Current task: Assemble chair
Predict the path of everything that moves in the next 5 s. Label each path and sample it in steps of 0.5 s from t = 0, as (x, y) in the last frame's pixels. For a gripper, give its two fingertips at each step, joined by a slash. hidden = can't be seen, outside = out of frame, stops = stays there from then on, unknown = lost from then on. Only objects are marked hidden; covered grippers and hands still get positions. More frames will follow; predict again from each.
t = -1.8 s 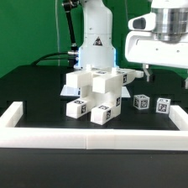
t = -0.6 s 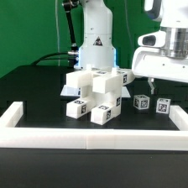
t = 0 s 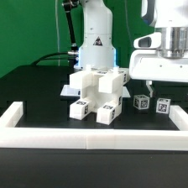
white cube nut with markers: (163, 106) (163, 106) (166, 103) (169, 99) (172, 96) (171, 77) (166, 60) (150, 52) (141, 56) (122, 59) (118, 60)
gripper: (158, 98)/(186, 100) (156, 103)/(182, 106) (155, 105)/(181, 108) (162, 106)/(173, 108) (167, 99)/(178, 100) (167, 62)/(180, 61) (160, 62)/(173, 61) (147, 54)/(160, 53) (133, 60)/(145, 59) (118, 60)/(130, 60) (109, 62)/(121, 62)

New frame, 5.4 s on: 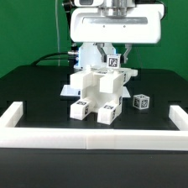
white cube nut with markers: (113, 61) (117, 63) (117, 65) stops
gripper: (108, 62)/(120, 63) (111, 63)/(124, 64) (112, 66)/(124, 66) (111, 66)/(123, 67) (111, 66)/(123, 67) (112, 66)/(124, 67) (113, 66)/(124, 67) (114, 66)/(122, 68) (116, 66)/(121, 68) (115, 66)/(123, 69) (112, 66)/(130, 69)

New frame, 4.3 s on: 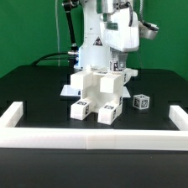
gripper: (117, 66)/(120, 68) (113, 66)/(128, 69) (109, 67)/(132, 68) (106, 67)/(134, 66) (104, 67)/(131, 65) (112, 67)/(124, 66) (111, 67)/(124, 67) (111, 67)/(122, 67) (114, 66)/(121, 68) (114, 66)/(122, 68) (110, 66)/(130, 69)

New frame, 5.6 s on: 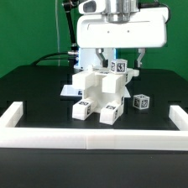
white cube nut with markers: (119, 66) (119, 66) (120, 66) (120, 67) (119, 67) (120, 67) (120, 67) (121, 67) (121, 67) (121, 67) (123, 67)
gripper: (108, 67)/(135, 68) (106, 68)/(134, 67) (114, 68)/(126, 67) (114, 68)/(126, 68) (115, 68)/(125, 69) (117, 68)/(124, 69) (115, 68)/(129, 70) (111, 68)/(135, 69) (108, 68)/(136, 68) (108, 69)/(134, 68) (115, 69)/(127, 68)

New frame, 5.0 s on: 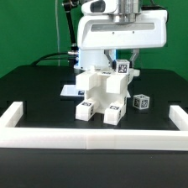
gripper: (115, 69)/(127, 68) (114, 69)/(126, 68) (115, 68)/(126, 69) (118, 68)/(126, 69) (115, 67)/(131, 70) (111, 68)/(136, 69) (111, 68)/(139, 69) (110, 69)/(136, 68) (115, 69)/(130, 68) (115, 69)/(126, 68) (115, 69)/(127, 70)

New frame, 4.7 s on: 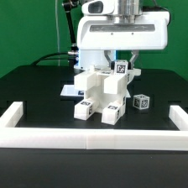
gripper: (114, 69)/(126, 69) (115, 69)/(127, 70) (117, 69)/(126, 71) (119, 69)/(124, 71) (115, 69)/(135, 71) (111, 69)/(139, 70) (109, 70)/(138, 69) (115, 70)/(131, 69) (117, 70)/(129, 69) (114, 70)/(126, 70) (116, 70)/(125, 71)

